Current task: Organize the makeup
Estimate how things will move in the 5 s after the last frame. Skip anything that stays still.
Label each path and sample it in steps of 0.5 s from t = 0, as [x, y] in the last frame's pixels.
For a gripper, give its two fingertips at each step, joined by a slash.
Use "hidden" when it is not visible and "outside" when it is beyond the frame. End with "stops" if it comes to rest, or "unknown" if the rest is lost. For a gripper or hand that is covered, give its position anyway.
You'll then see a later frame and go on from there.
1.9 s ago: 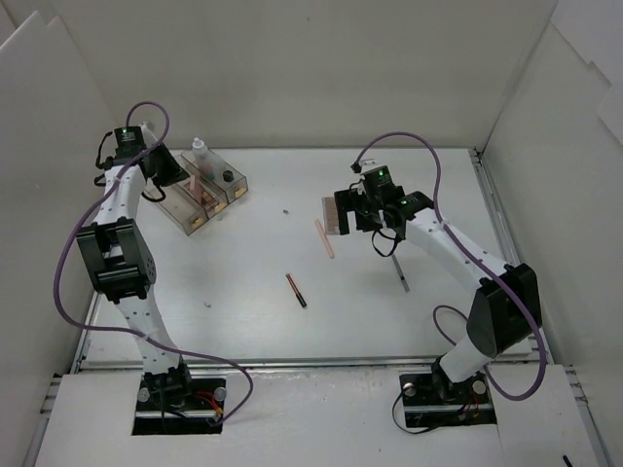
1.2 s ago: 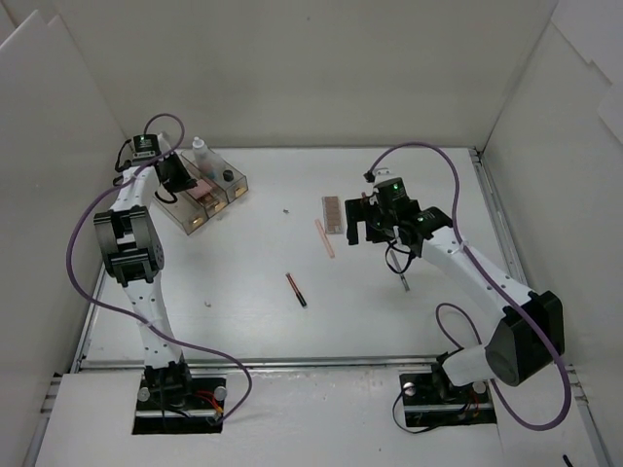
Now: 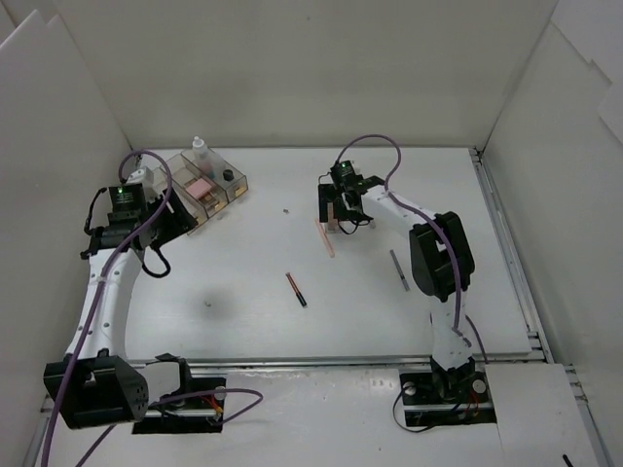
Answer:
long eyeshadow palette: [332, 215] [332, 215] [335, 214] [332, 202] [323, 196] [324, 201] [327, 203] [300, 202] [222, 179] [193, 179] [193, 184]
robot's left gripper: [177, 232]/[195, 223] [182, 242]/[200, 234] [187, 246]/[205, 238] [222, 237]/[239, 231] [281, 213]/[296, 209] [308, 207]/[321, 202] [325, 200]/[327, 199] [300, 197]/[301, 196] [194, 168]/[195, 167] [189, 177]/[189, 176] [182, 179]/[190, 167]
robot's right gripper: [326, 220]/[356, 219] [326, 221]/[354, 220] [334, 222]/[347, 222] [336, 220]/[350, 217] [324, 216]/[339, 212] [324, 220]/[340, 215] [324, 224]/[339, 219] [319, 223]/[352, 215] [346, 227]/[380, 219] [359, 225]/[393, 220] [363, 225]/[397, 221]

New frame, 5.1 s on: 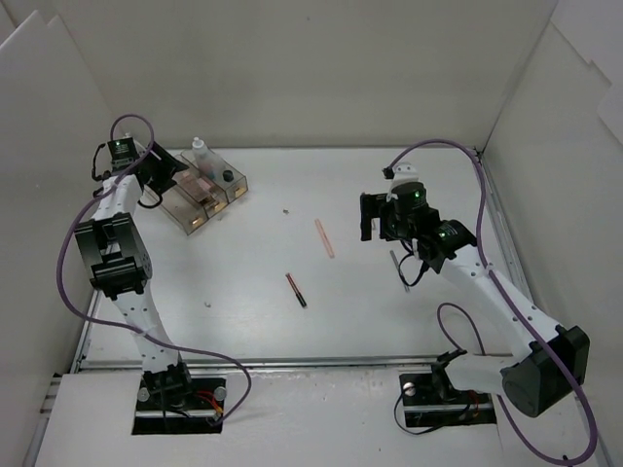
red lip pencil with black cap: [296, 290] [296, 290] [296, 290] [262, 260] [209, 214] [167, 181] [175, 204] [176, 209] hidden hidden hidden
peach makeup stick: [324, 238] [324, 238] [324, 238] [324, 238] [324, 238] [324, 238] [324, 238] [324, 238] hidden [315, 239] [294, 221]
robot's left gripper: [181, 179]/[190, 167] [246, 224]/[258, 216] [287, 273]/[298, 269] [294, 285]/[295, 284] [243, 246]/[244, 245] [166, 176]/[167, 175] [163, 193]/[172, 184] [170, 214]/[187, 198] [191, 247]/[211, 234] [216, 249]/[232, 238] [264, 224]/[279, 216]
robot's right gripper: [363, 225]/[397, 221] [366, 230]/[400, 226] [373, 243]/[407, 240] [378, 248]/[412, 245] [376, 250]/[410, 246] [376, 245]/[410, 243] [369, 247]/[401, 243] [329, 245]/[347, 239] [327, 255]/[335, 252] [323, 256]/[325, 256] [304, 240]/[305, 240]

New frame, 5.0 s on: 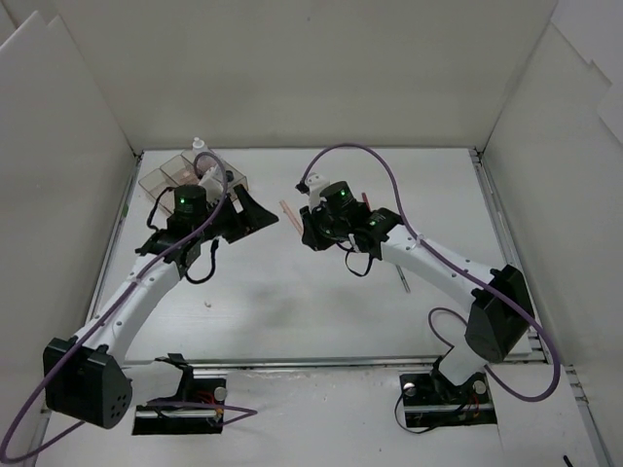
peach makeup stick: [294, 221] [288, 227] [252, 212] [198, 195] [179, 195] [180, 197] [180, 197] hidden [180, 197] stops
grey eyebrow pencil: [400, 270] [400, 270] [400, 270] [400, 270] [400, 270] [400, 270] [400, 270] [399, 270] [384, 262] [334, 225] [321, 225]
robot's left gripper: [261, 226]/[277, 218] [286, 218]/[297, 213] [293, 210]/[294, 209] [189, 180]/[191, 179] [171, 182]/[172, 180] [157, 190]/[170, 178] [176, 165]/[192, 154] [239, 214]/[257, 207] [258, 224]/[275, 218] [296, 216]/[312, 211] [313, 213]/[322, 211]
robot's right gripper: [304, 240]/[305, 239] [298, 245]/[299, 244] [287, 249]/[311, 234] [341, 243]/[372, 231] [375, 262]/[408, 252] [390, 264]/[421, 259] [394, 278]/[412, 275] [397, 277]/[402, 277] [382, 268]/[382, 268] [335, 233]/[336, 233] [320, 232]/[321, 232]

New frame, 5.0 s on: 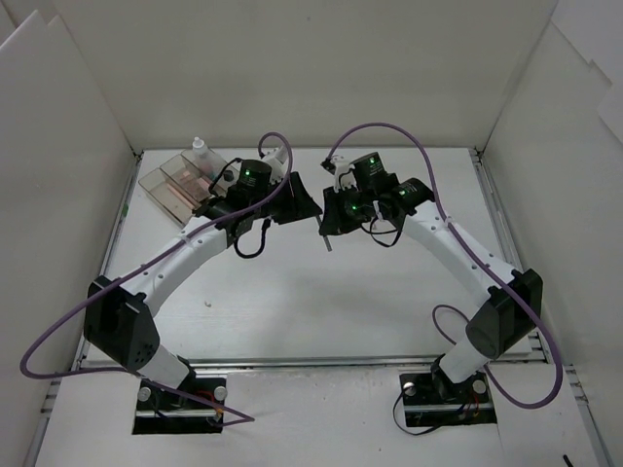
grey eyebrow pencil: [321, 225] [284, 214] [207, 194] [170, 199] [170, 206] [173, 208] hidden hidden [173, 208] stops
red lip gloss with silver cap: hidden hidden [368, 210] [368, 210] [368, 210] [368, 210] [367, 208] [345, 218] [313, 217] [305, 219] [288, 213]
robot's left gripper: [313, 213]/[321, 211] [315, 206]/[315, 205] [195, 184]/[195, 184] [162, 188]/[164, 187] [161, 191]/[169, 182] [222, 198]/[233, 192] [228, 231]/[240, 226] [250, 226]/[263, 221] [293, 216]/[305, 212] [300, 217]/[307, 215] [297, 209]/[299, 208]
robot's right gripper: [320, 232]/[321, 232] [307, 233]/[329, 224] [344, 225]/[371, 219] [357, 230]/[384, 225] [366, 233]/[391, 229] [366, 224]/[381, 222] [368, 220]/[369, 220] [345, 227]/[346, 226] [317, 234]/[318, 233] [308, 235]/[309, 235] [293, 239]/[316, 229]

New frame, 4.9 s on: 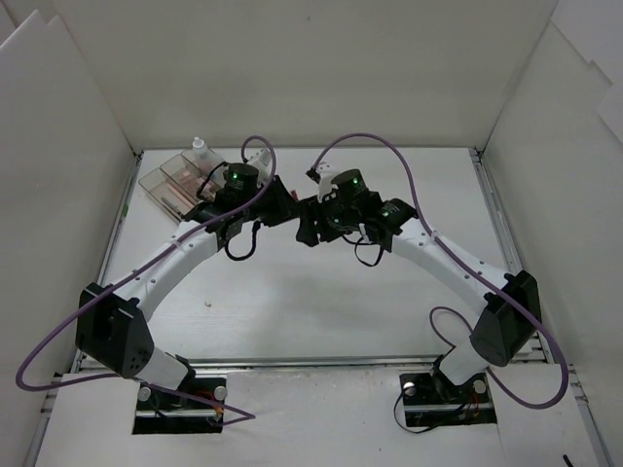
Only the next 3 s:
red lip gloss with silver cap: [303, 216] [204, 196] [173, 198] [173, 204] stops
robot's left gripper: [303, 212]/[304, 211] [210, 193]/[212, 192] [160, 185]/[162, 183] [157, 194]/[169, 182] [109, 188]/[137, 170] [106, 236]/[146, 217] [105, 235]/[145, 216]
robot's right gripper: [297, 238]/[311, 232] [324, 232]/[355, 223] [343, 238]/[374, 230] [356, 241]/[389, 235] [395, 222]/[434, 222] [420, 223]/[462, 226] [418, 222]/[460, 224]

